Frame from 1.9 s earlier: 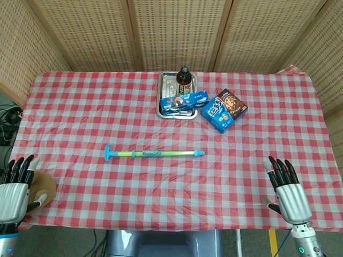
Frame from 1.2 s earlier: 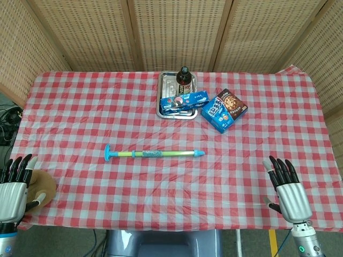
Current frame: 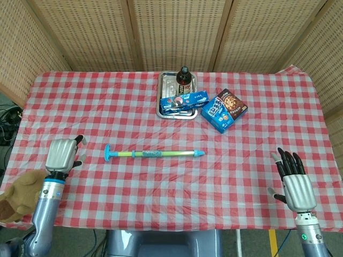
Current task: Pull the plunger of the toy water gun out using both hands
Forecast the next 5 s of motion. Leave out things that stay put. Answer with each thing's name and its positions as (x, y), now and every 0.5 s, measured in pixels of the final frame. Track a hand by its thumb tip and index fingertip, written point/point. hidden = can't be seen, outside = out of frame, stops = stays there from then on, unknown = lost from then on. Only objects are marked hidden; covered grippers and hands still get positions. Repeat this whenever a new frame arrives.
blue and green toy water gun: (154, 154) (154, 154) (154, 154) (154, 154) (154, 154) (155, 159) (152, 156) (147, 145) (145, 134) (148, 129) (153, 129)
left hand: (84, 156)/(85, 143) (105, 154)/(107, 141) (116, 156)/(119, 145) (120, 159)/(122, 148) (120, 159)/(123, 149) (121, 158)/(123, 149) (117, 152)/(118, 143) (109, 141)/(111, 133) (105, 131)/(107, 123) (107, 126)/(109, 117) (111, 127)/(113, 118)
right hand: (269, 188)/(272, 154) (269, 188)/(273, 153) (270, 188)/(274, 152) (270, 188)/(274, 152) (270, 189)/(275, 153) (270, 189)/(276, 152) (269, 190)/(275, 154) (263, 182)/(266, 147) (250, 169)/(251, 138) (231, 156)/(229, 132) (218, 156)/(216, 134)

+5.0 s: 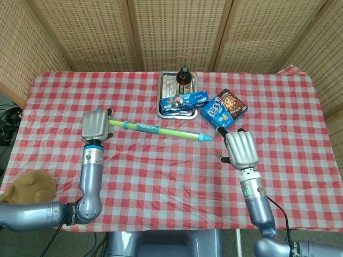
blue and green toy water gun: (153, 129) (158, 133) (160, 136) (162, 138) (163, 139) (163, 139) (162, 138) (161, 139) (162, 140) (162, 140) (163, 145)
left hand: (111, 127)/(113, 118) (116, 130)/(117, 121) (118, 132)/(120, 123) (120, 134)/(122, 125) (122, 135)/(123, 126) (118, 135)/(120, 127) (106, 137)/(107, 127) (93, 137)/(94, 128) (88, 139)/(89, 130) (86, 140)/(88, 131) (89, 145)/(91, 137)
right hand: (218, 156)/(216, 134) (213, 156)/(211, 137) (210, 156)/(209, 141) (209, 155)/(209, 141) (210, 155)/(210, 142) (213, 154)/(213, 142) (224, 152)/(225, 140) (235, 152)/(236, 140) (241, 153)/(242, 140) (243, 152)/(244, 139) (242, 155)/(242, 135)

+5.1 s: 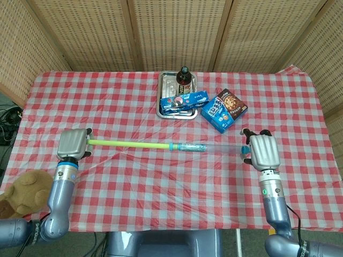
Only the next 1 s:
blue and green toy water gun: (163, 146) (165, 153) (165, 155)
left hand: (90, 147)/(92, 138) (90, 159)/(90, 133) (74, 168)/(70, 133)
right hand: (242, 155)/(241, 133) (243, 163)/(245, 129) (249, 174)/(249, 137)

